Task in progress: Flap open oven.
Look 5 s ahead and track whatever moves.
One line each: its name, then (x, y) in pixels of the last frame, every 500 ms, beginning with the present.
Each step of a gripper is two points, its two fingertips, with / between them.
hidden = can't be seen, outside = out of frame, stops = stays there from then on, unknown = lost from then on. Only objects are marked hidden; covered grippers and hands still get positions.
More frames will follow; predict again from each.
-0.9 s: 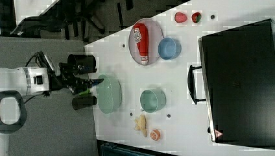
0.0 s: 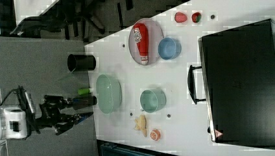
black robot gripper: (93, 113)/(93, 100) (112, 104)/(111, 96) (137, 95)/(134, 92) (166, 93)/(163, 90) (190, 91)/(188, 89) (205, 90)/(204, 88) (205, 89)/(204, 88) (199, 88)/(199, 87) (192, 88)/(192, 87) (186, 88)/(185, 87) (180, 84)/(179, 84)

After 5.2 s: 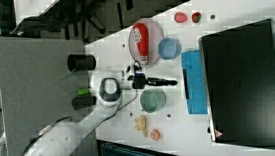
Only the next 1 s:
black robot gripper: (177, 83)/(176, 82) (146, 89)/(145, 87) (115, 96)/(113, 92)

